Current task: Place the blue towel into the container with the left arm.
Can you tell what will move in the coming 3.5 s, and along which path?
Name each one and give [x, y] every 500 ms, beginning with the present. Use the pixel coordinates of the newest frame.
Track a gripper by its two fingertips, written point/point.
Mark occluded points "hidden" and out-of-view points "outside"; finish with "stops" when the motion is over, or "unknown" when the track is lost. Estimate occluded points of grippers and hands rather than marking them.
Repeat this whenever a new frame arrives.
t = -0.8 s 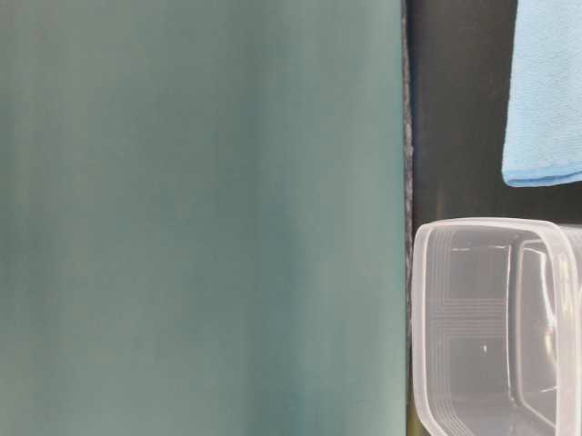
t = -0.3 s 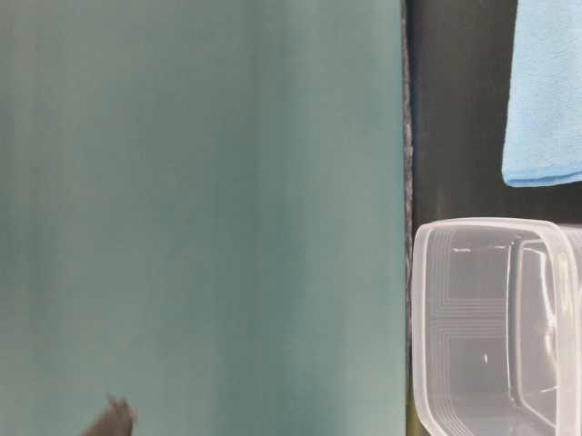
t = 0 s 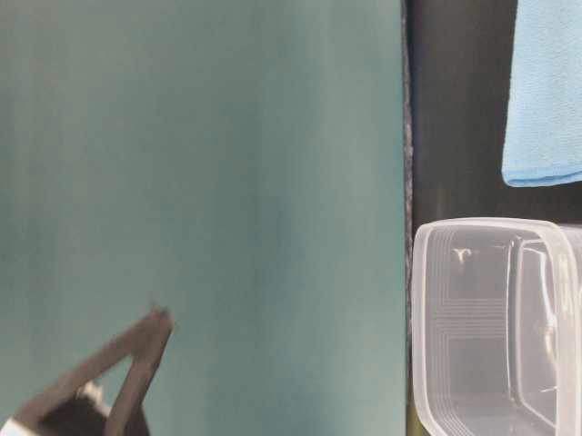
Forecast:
blue towel: [547, 94] [547, 94] [547, 94] [548, 92] [555, 82] [394, 135] [365, 256] [414, 332]
robot gripper: [167, 314]/[161, 312] [279, 202]/[275, 196] [478, 50]/[472, 36] outside outside [285, 158]/[282, 157] [323, 266]/[320, 264] [370, 349]/[367, 346]

